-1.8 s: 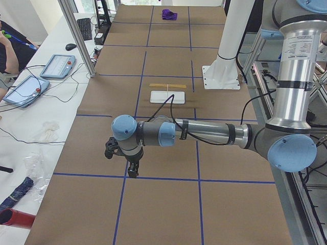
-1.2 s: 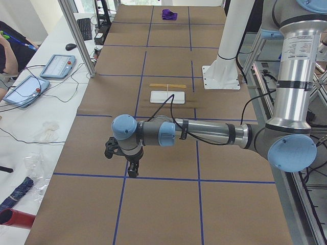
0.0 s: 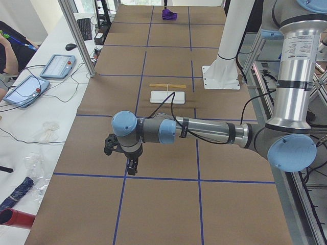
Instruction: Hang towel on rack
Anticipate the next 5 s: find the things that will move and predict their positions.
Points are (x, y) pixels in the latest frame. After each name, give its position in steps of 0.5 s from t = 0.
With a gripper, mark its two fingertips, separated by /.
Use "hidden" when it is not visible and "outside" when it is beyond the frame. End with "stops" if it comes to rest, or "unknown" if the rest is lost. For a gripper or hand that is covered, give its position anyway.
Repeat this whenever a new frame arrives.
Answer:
purple towel: (169, 15) (169, 15) (169, 15) (169, 15) (169, 15) (167, 14) (160, 10) (152, 7) (145, 6) (146, 16) (151, 29)
robot's left gripper: (135, 172)/(140, 154) (135, 171)/(139, 153) (134, 171)/(139, 153) (134, 170)/(139, 152) (134, 169)/(139, 151) (134, 169)/(139, 151) (133, 168)/(138, 150) (132, 164)/(137, 147) (119, 148)/(126, 132) (115, 117)/(119, 101) (126, 84)/(126, 69)
robot's right gripper: (165, 10)/(165, 7) (168, 12)/(168, 8) (169, 14)/(169, 10) (170, 16)/(169, 12) (170, 16)/(169, 13) (169, 15)/(169, 15) (163, 9)/(163, 9) outside outside (139, 7)/(139, 7) (146, 25)/(146, 25)

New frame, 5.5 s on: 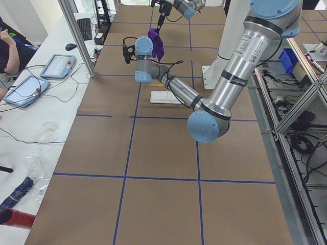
purple towel: (156, 44) (159, 46) (161, 47) (163, 47) (163, 47) (163, 47) (163, 47) (160, 49) (156, 51) (151, 54) (159, 55)
robot's left gripper: (142, 65)/(140, 51) (151, 54)/(147, 40) (156, 49)/(152, 36) (157, 45)/(155, 40) (156, 44)/(155, 40) (155, 42)/(155, 42) (153, 41)/(153, 41) (151, 39)/(151, 39) (151, 32)/(151, 32) (147, 25)/(147, 24) (154, 32)/(154, 32)
robot's right gripper: (156, 34)/(156, 34) (160, 34)/(160, 34) (162, 34)/(162, 35) (162, 34)/(162, 35) (163, 33)/(162, 34) (163, 33)/(163, 33) (164, 32)/(163, 34) (170, 25)/(167, 31) (162, 20)/(160, 22) (157, 18)/(156, 16) (158, 14)/(156, 10)

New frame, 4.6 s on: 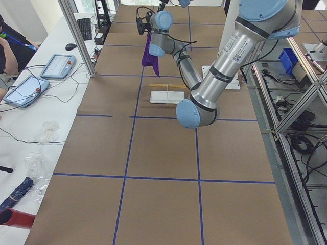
purple towel: (151, 54) (161, 55) (164, 63) (163, 74) (162, 85) (161, 92) stops
robot's left gripper: (148, 25)/(147, 25) (155, 33)/(155, 33) (162, 44)/(162, 44) (160, 62)/(159, 61) (154, 81)/(154, 81) (150, 93)/(150, 89) (148, 103)/(148, 94) (135, 118)/(139, 109) (125, 145)/(133, 132) (129, 173)/(137, 157) (134, 175)/(140, 158)
robot's right gripper: (157, 18)/(156, 15) (159, 14)/(157, 9) (164, 8)/(162, 2) (165, 7)/(163, 2) (165, 7)/(163, 2) (165, 6)/(163, 2) (164, 5)/(163, 0) (164, 3)/outside (165, 3)/outside (167, 4)/(166, 0) (168, 4)/(168, 1)

